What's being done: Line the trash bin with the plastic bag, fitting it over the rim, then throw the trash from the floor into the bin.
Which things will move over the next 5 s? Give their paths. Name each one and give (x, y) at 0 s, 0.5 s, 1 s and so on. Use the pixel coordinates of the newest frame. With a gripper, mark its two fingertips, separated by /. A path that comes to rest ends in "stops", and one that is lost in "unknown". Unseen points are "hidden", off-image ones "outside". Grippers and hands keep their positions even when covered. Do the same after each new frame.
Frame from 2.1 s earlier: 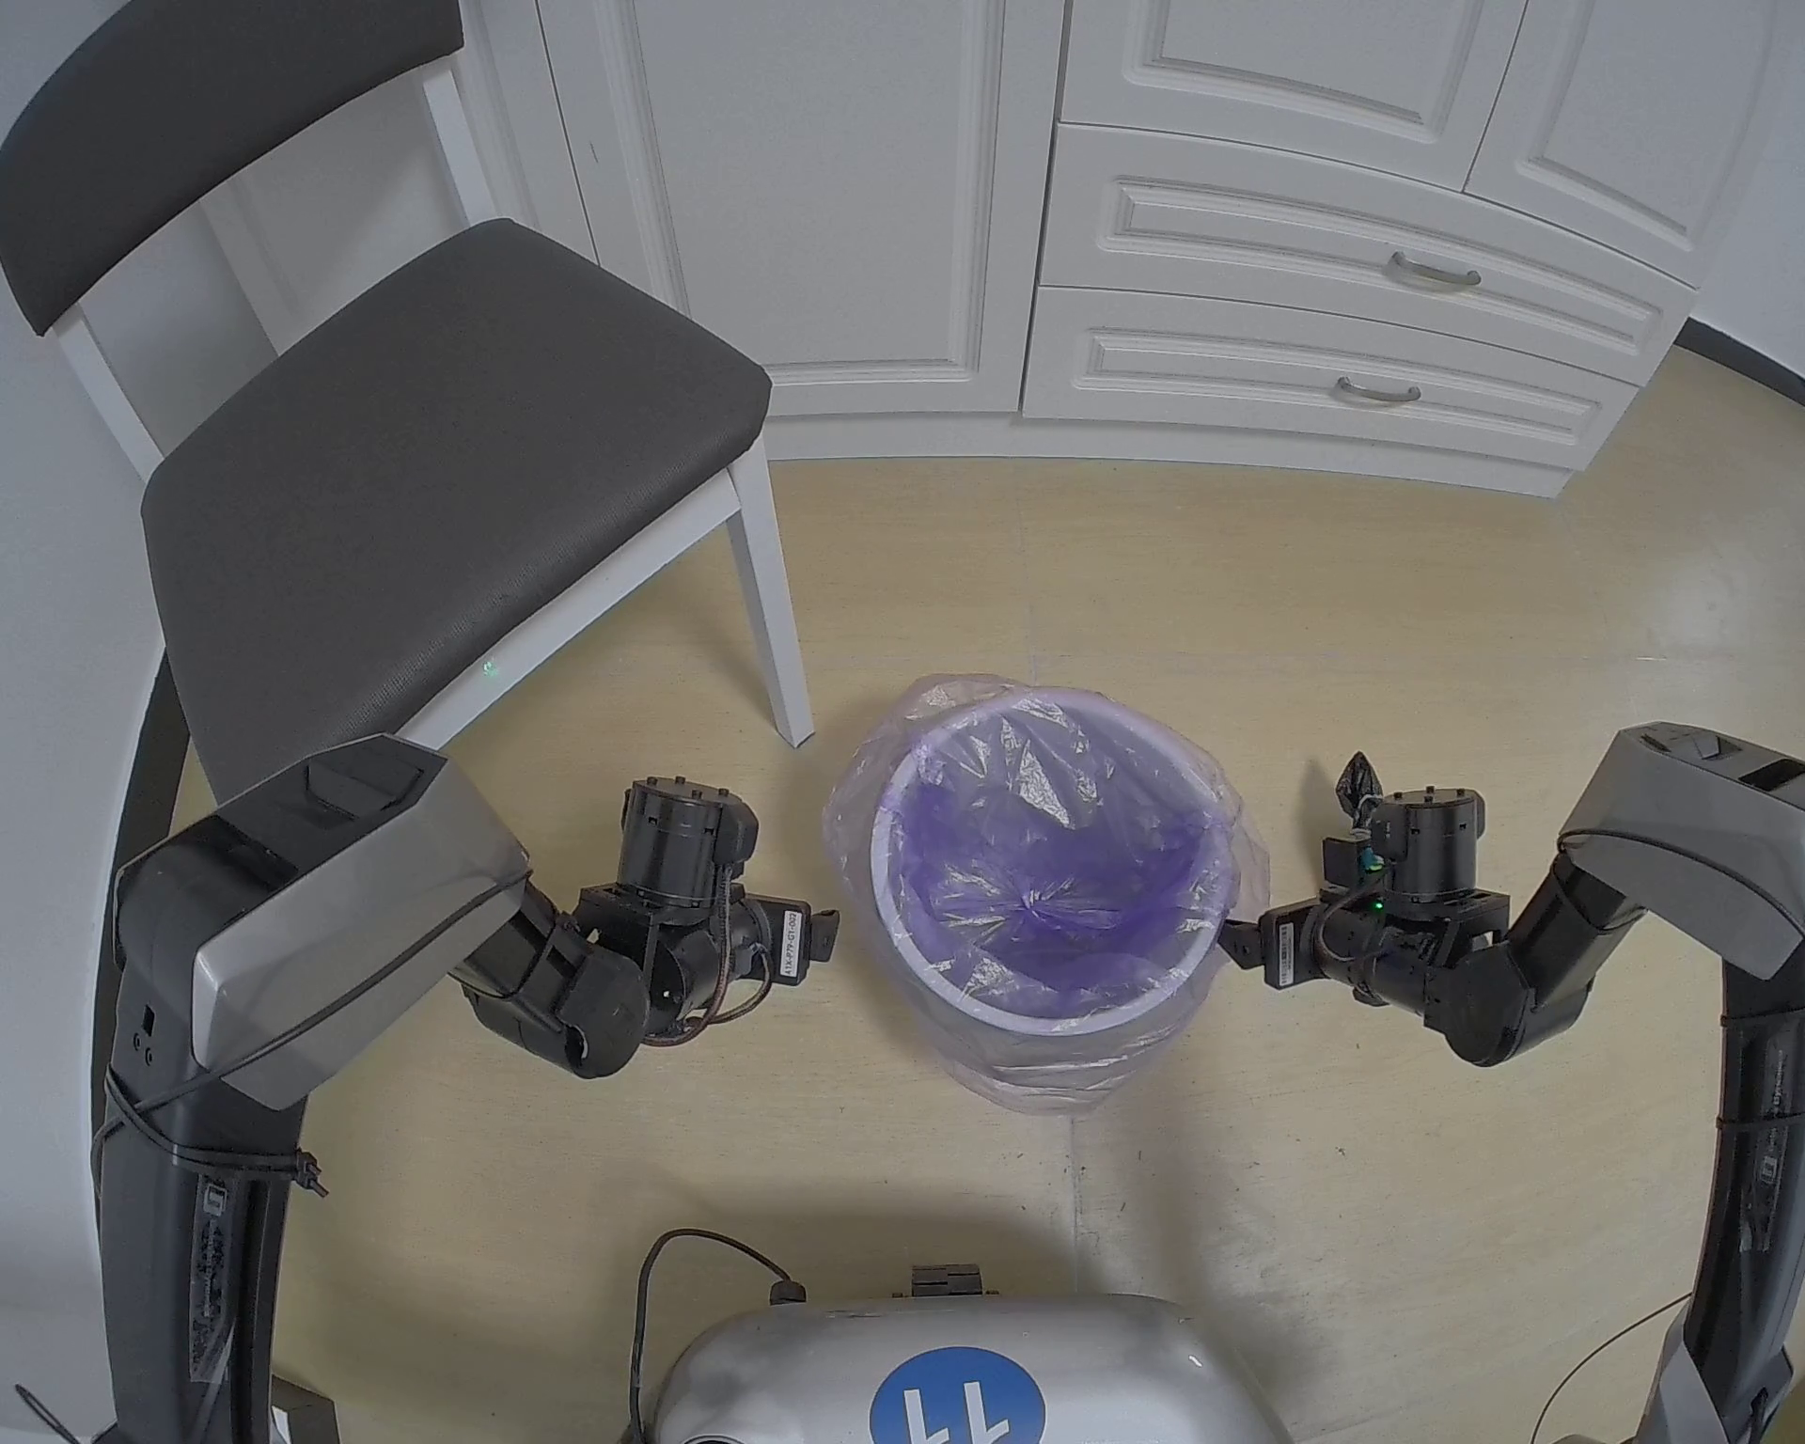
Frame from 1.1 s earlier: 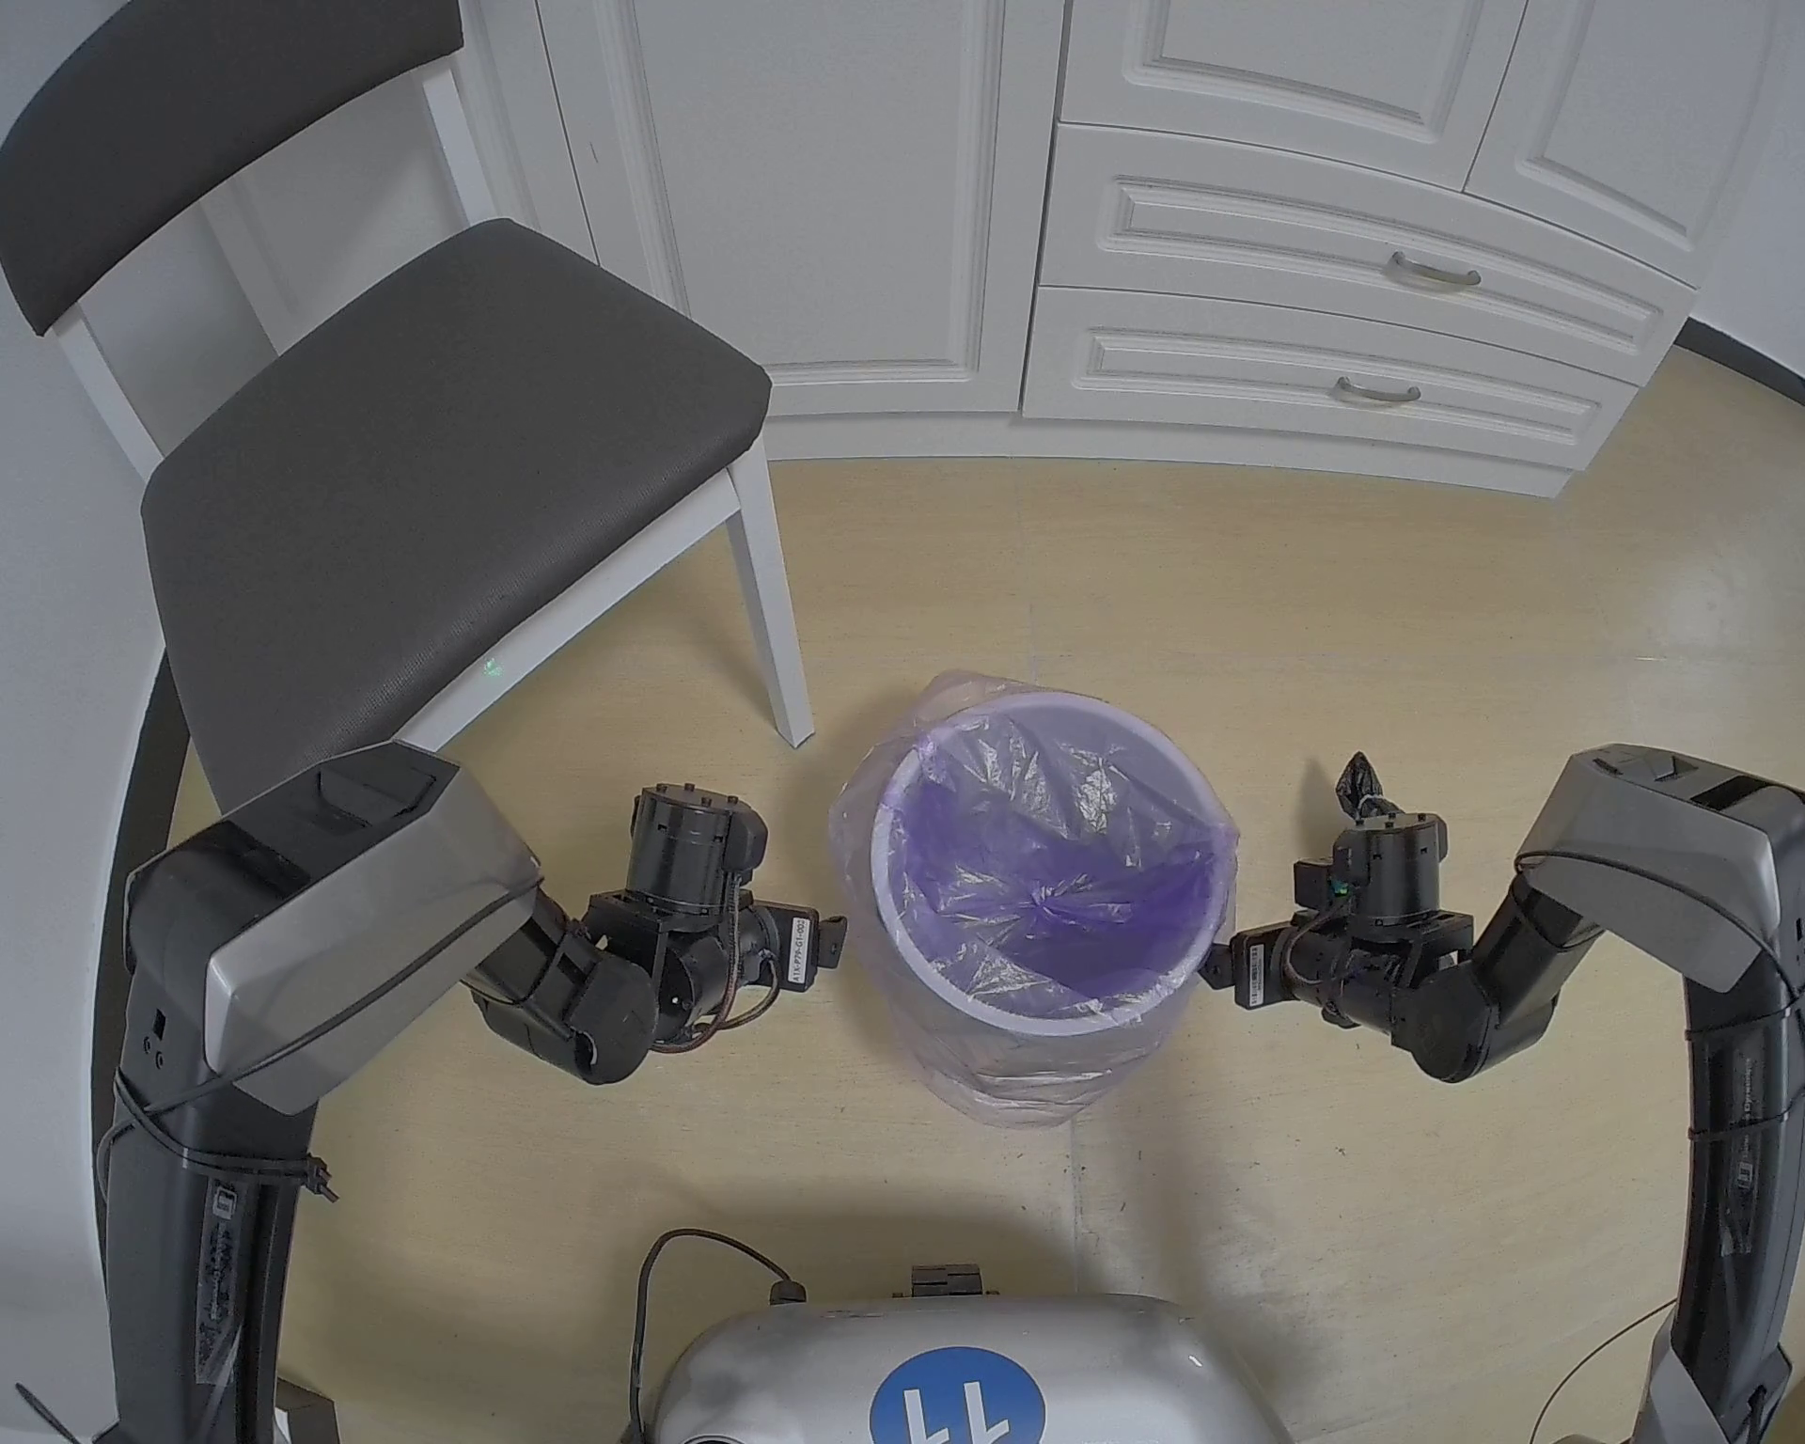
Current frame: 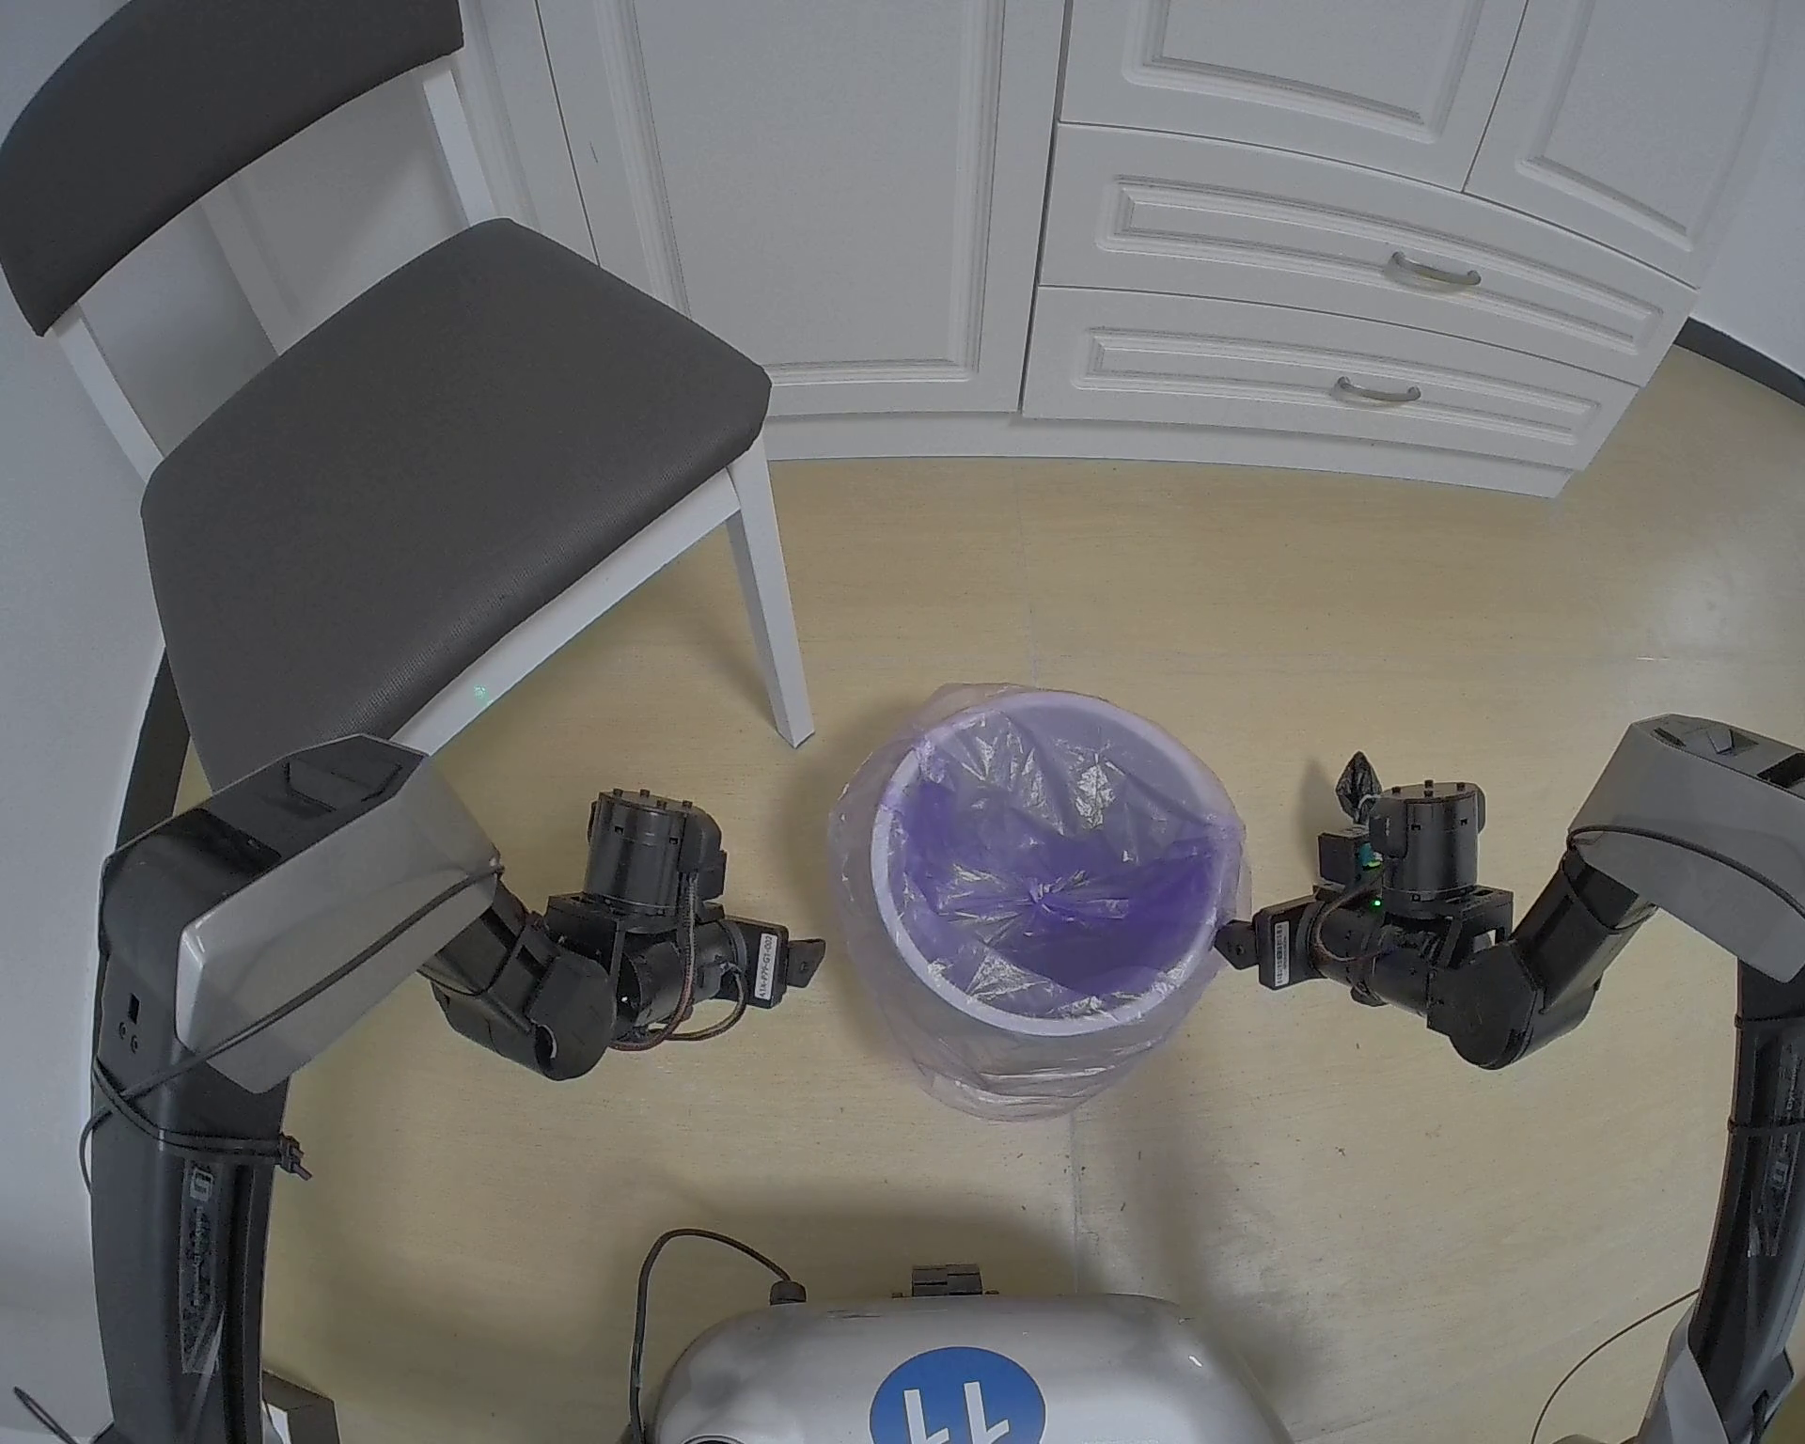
robot's left gripper: (698, 928)/(818, 953) (738, 927)/(861, 948) (800, 935)/(918, 947) (790, 936)/(904, 942) (782, 948)/(896, 954) (781, 948)/(895, 954) (780, 949)/(894, 955) (776, 942)/(891, 949) (697, 949)/(825, 968) (581, 902)/(735, 937) (349, 814)/(499, 864)
robot's right gripper: (1209, 925)/(1315, 895) (1207, 927)/(1313, 896) (1220, 914)/(1325, 885) (1238, 898)/(1342, 872) (1277, 851)/(1379, 831) (1288, 873)/(1383, 850) (1265, 846)/(1364, 834) (1184, 922)/(1282, 913) (1242, 865)/(1346, 853) (1388, 874)/(1499, 848) (1570, 916)/(1677, 891)

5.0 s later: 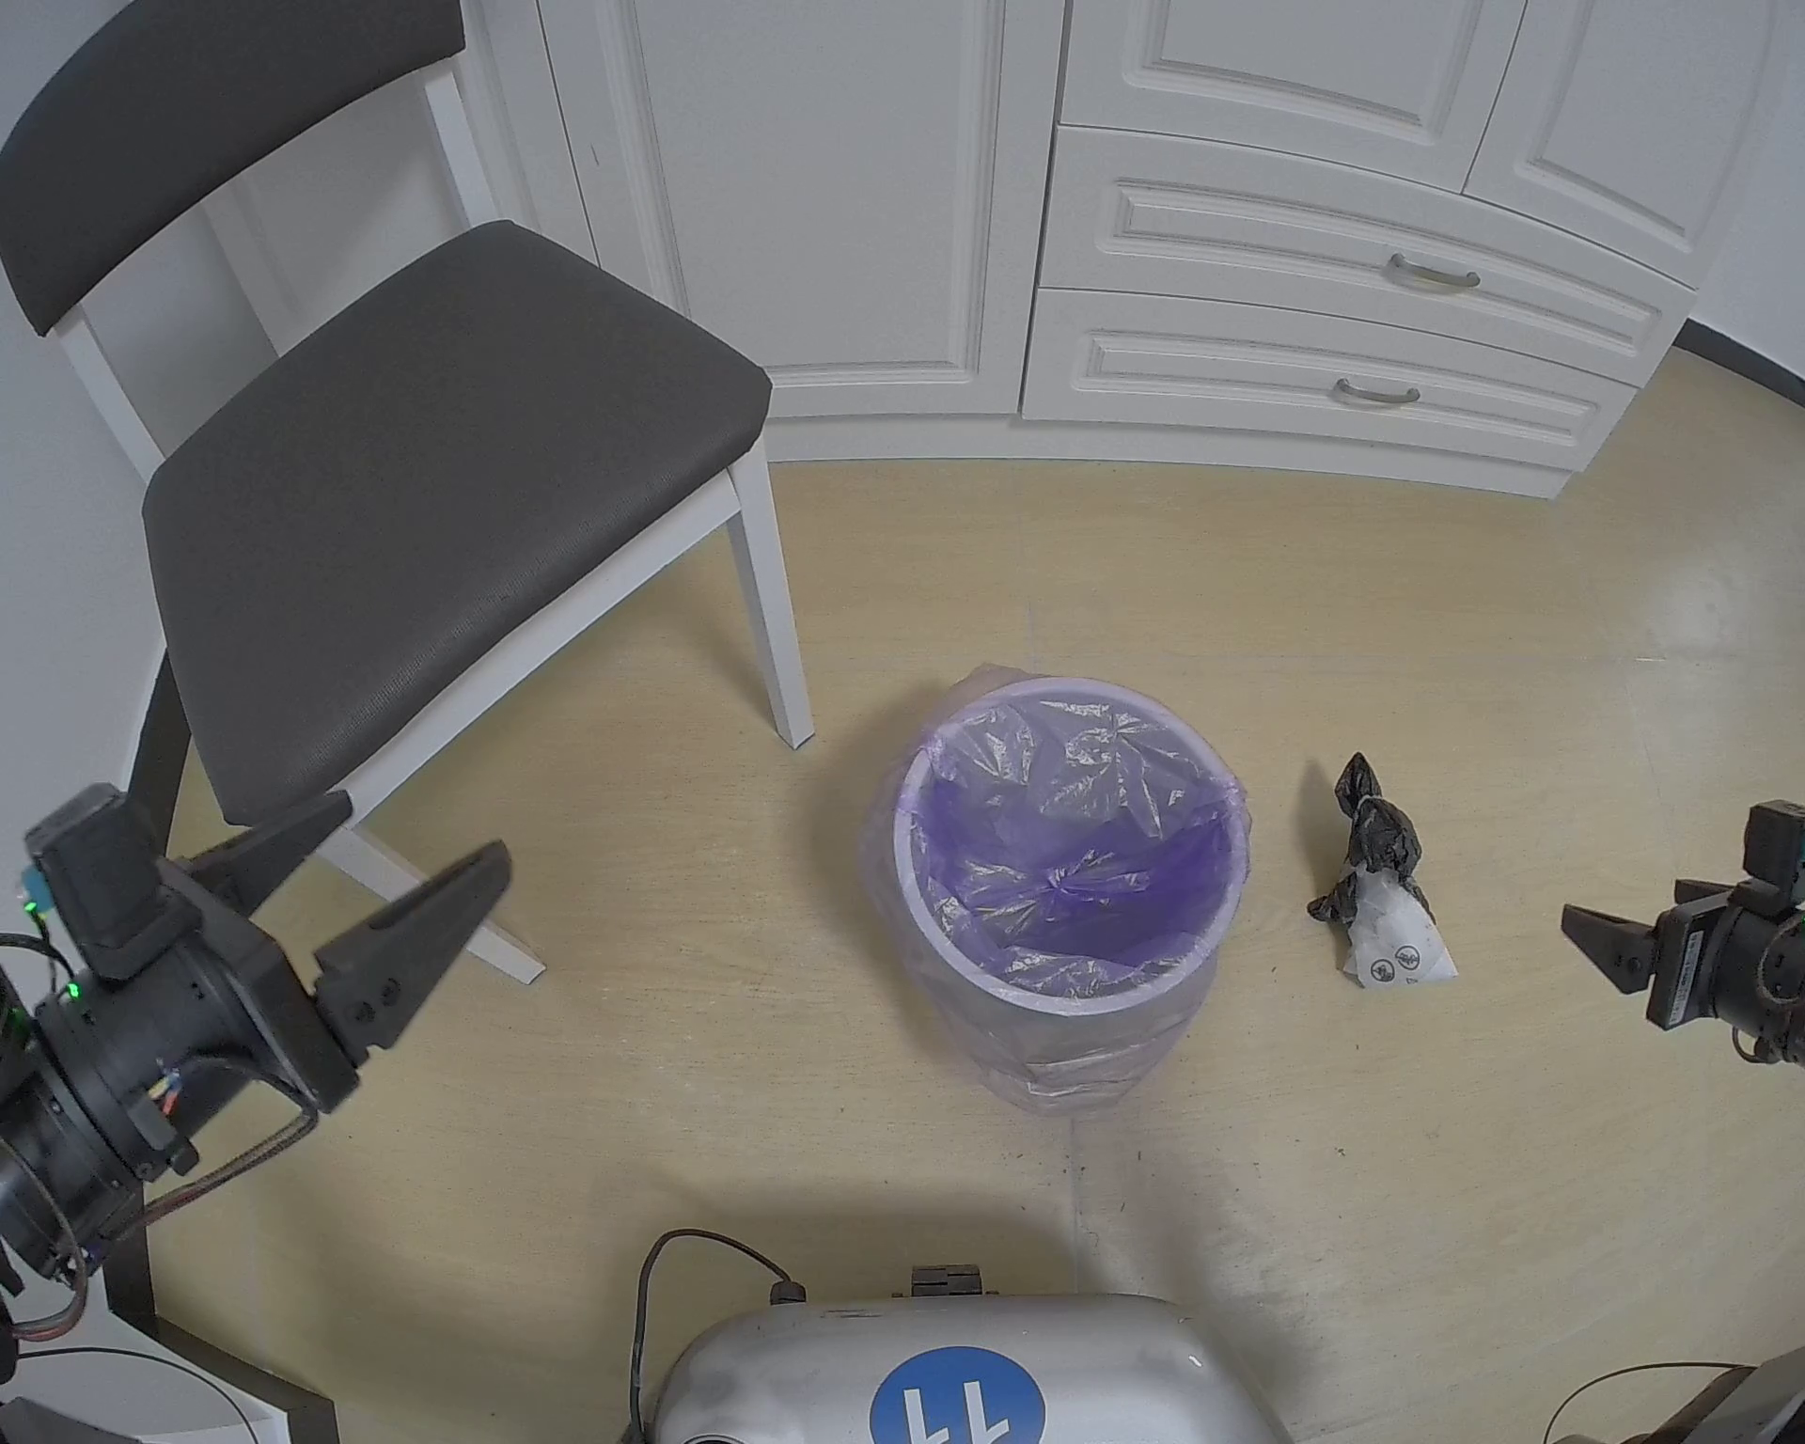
crumpled black and white trash: (1382, 886) (1382, 886) (1376, 855) (1377, 857) (1381, 881) (1388, 909) (1384, 897) (1365, 829) (1346, 761) (1218, 693) (1079, 770)
robot's left gripper: (349, 814)/(499, 864) (289, 771)/(434, 793) (294, 740)/(445, 751) (236, 682)/(383, 683) (220, 630)/(364, 627) (222, 634)/(366, 630) (223, 641)/(366, 637) (223, 642)/(366, 638) (203, 619)/(354, 628) (176, 606)/(329, 620) (171, 608)/(324, 622)
robot's right gripper: (1570, 916)/(1677, 891) (1592, 889)/(1697, 867) (1562, 922)/(1668, 908) (1474, 799)/(1578, 801) (1407, 794)/(1502, 806) (1377, 829)/(1463, 850) (1343, 853)/(1415, 888) (1388, 876)/(1393, 878) (1367, 737)/(1374, 739) (1230, 644)/(1238, 647) (1085, 730)/(1094, 732)

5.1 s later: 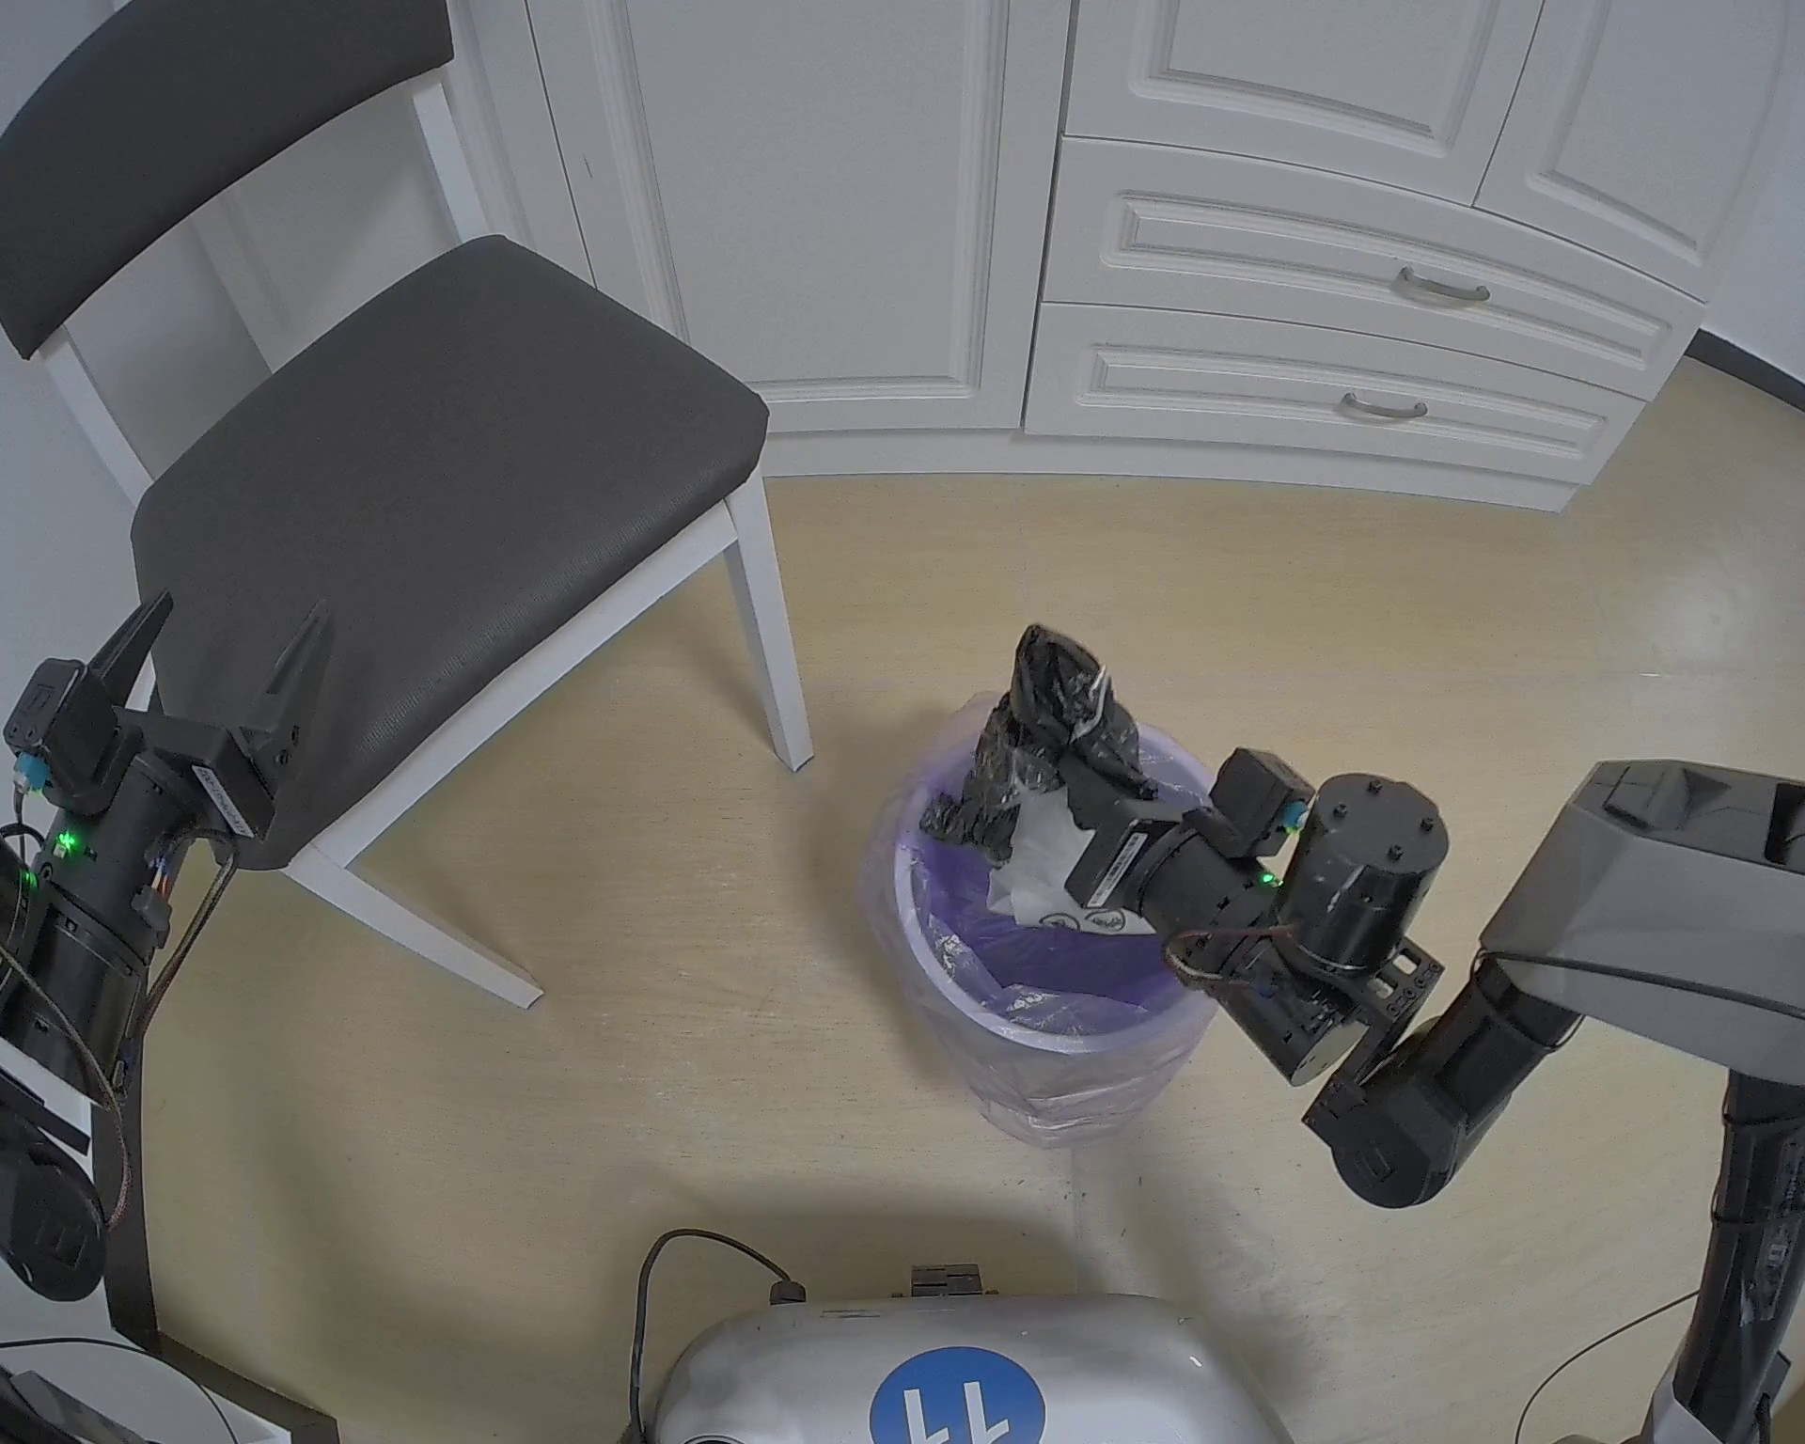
crumpled black and white trash: (1052, 792) (1018, 928) (1038, 886) (1050, 837) (1044, 814) (1027, 807) (1038, 871) (1049, 838) (1042, 873) (1041, 862) (1048, 857)
robot's left gripper: (171, 609)/(323, 623) (168, 620)/(320, 636) (174, 626)/(326, 644) (180, 634)/(333, 653) (185, 640)/(338, 661) stops
robot's right gripper: (1069, 763)/(1077, 764) (1029, 913)/(1037, 912) (1053, 873)/(1061, 873) (1074, 807)/(1082, 808) (1051, 776)/(1060, 778) (1042, 787)/(1050, 788) (1044, 857)/(1053, 858) (1060, 814)/(1068, 815) (1049, 863)/(1056, 864) (1056, 840)/(1064, 842) (1018, 841)/(1098, 851)

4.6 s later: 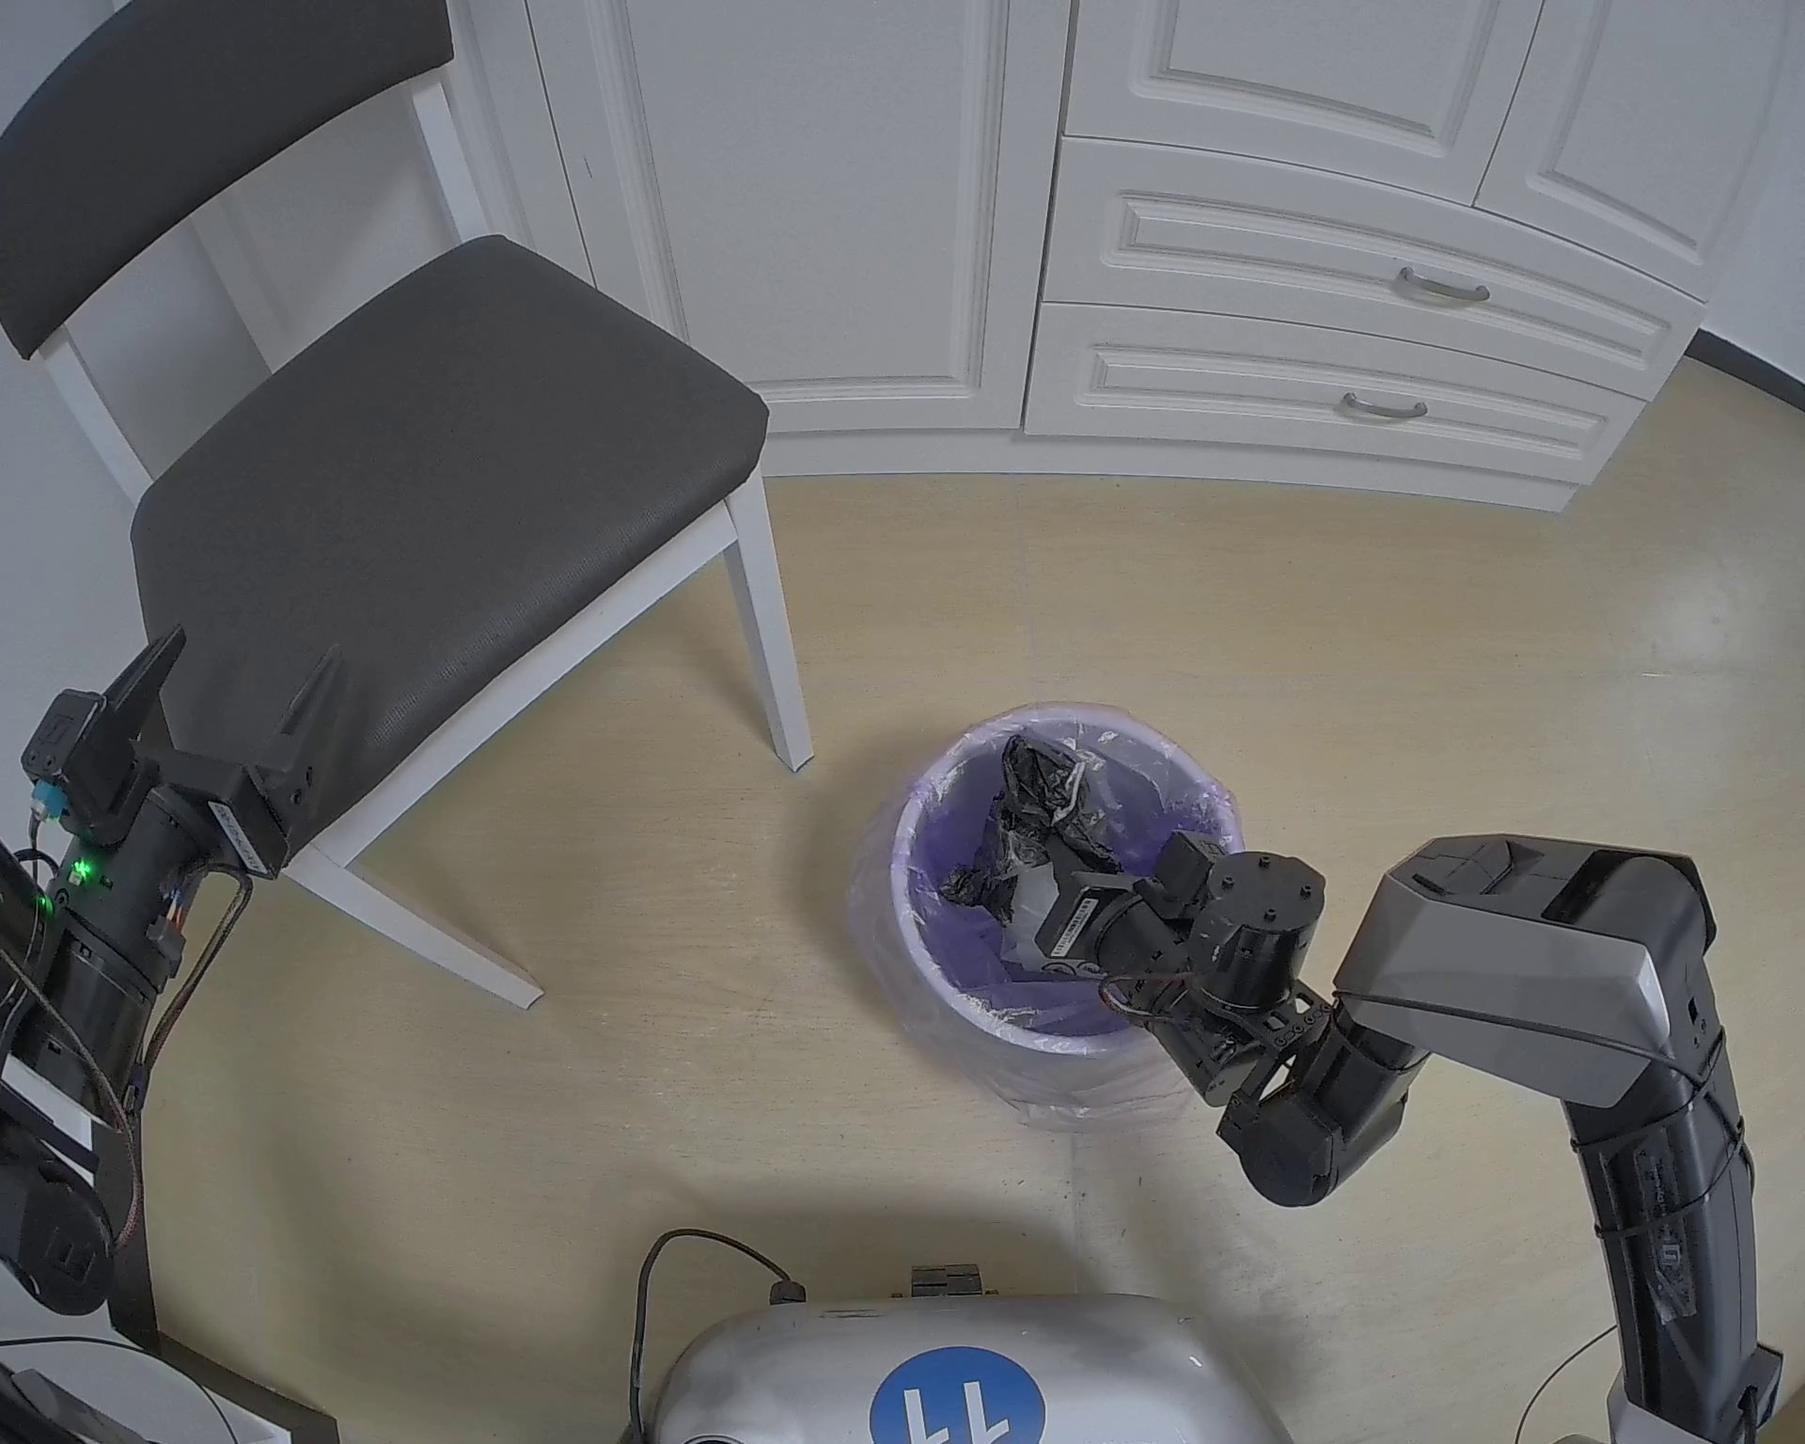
crumpled black and white trash: (1041, 857) (1049, 857) (1037, 880) (1024, 902) stops
robot's left gripper: (185, 645)/(338, 666) (186, 646)/(338, 668) (186, 646)/(338, 667) (187, 647)/(339, 669) (190, 651)/(343, 674) (196, 657)/(348, 682) (220, 692)/(374, 730) (88, 641)/(242, 652) outside/(100, 775) outside outside
robot's right gripper: (1055, 841)/(1063, 842) (1004, 840)/(1110, 853) (1002, 840)/(1115, 851) (1066, 776)/(1190, 771) (1190, 780)/(1317, 755) (1312, 774)/(1430, 749) (1362, 804)/(1478, 767) (1512, 722)/(1628, 719) (1782, 649)/outside outside outside

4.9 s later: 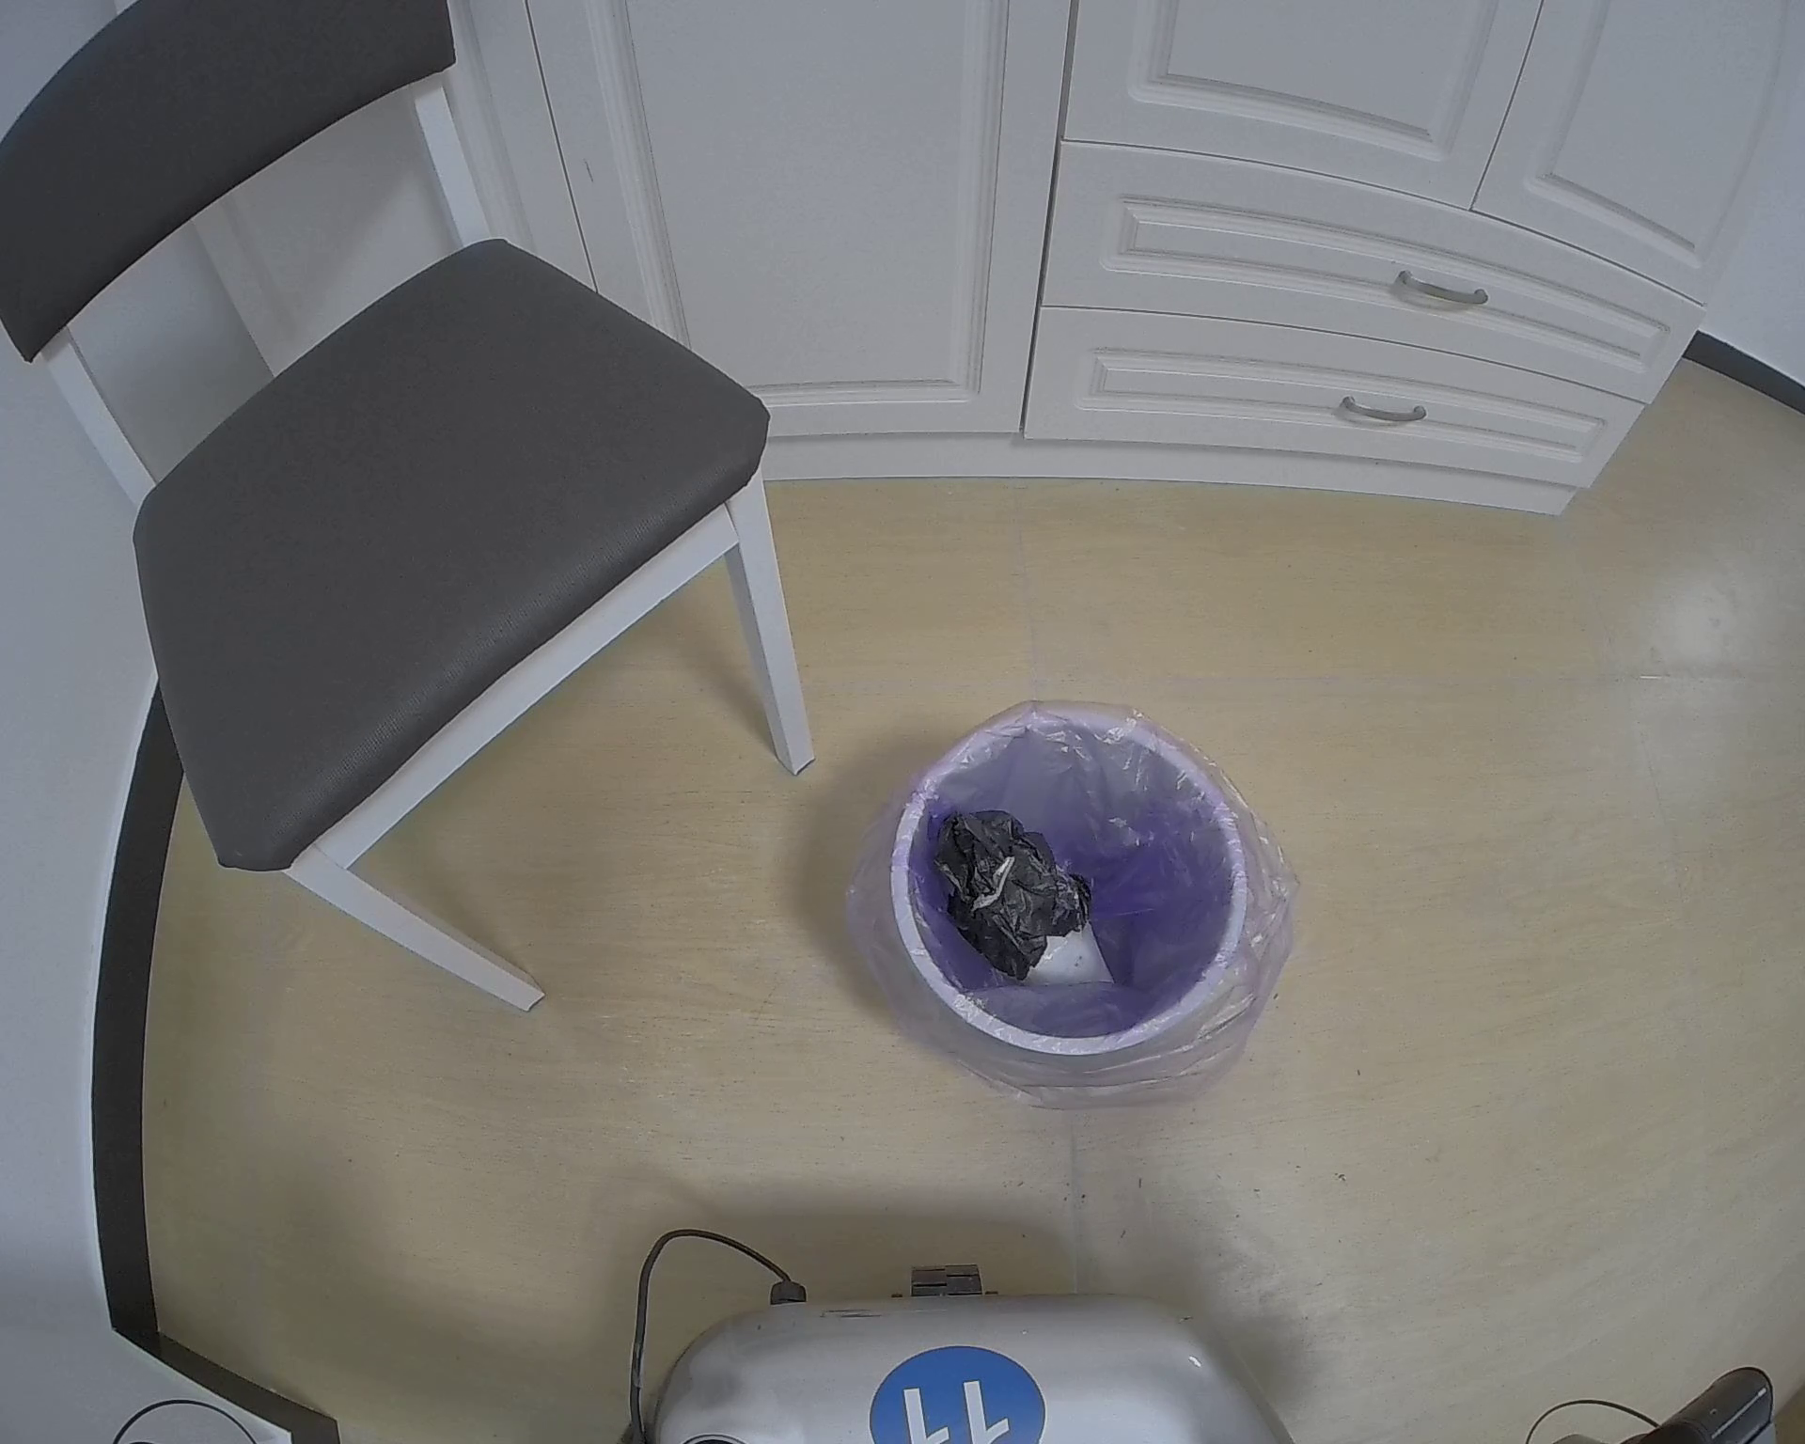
robot's left gripper: outside outside outside (46, 1178)/(181, 1255) (84, 1218)/(217, 1287) stops
robot's right gripper: outside outside outside outside (1740, 1169)/outside (1733, 1175)/outside (1736, 1174)/outside (1715, 1191)/outside (1699, 1209)/(1796, 1147) (1683, 1225)/(1782, 1162) (1684, 1224)/(1781, 1163)

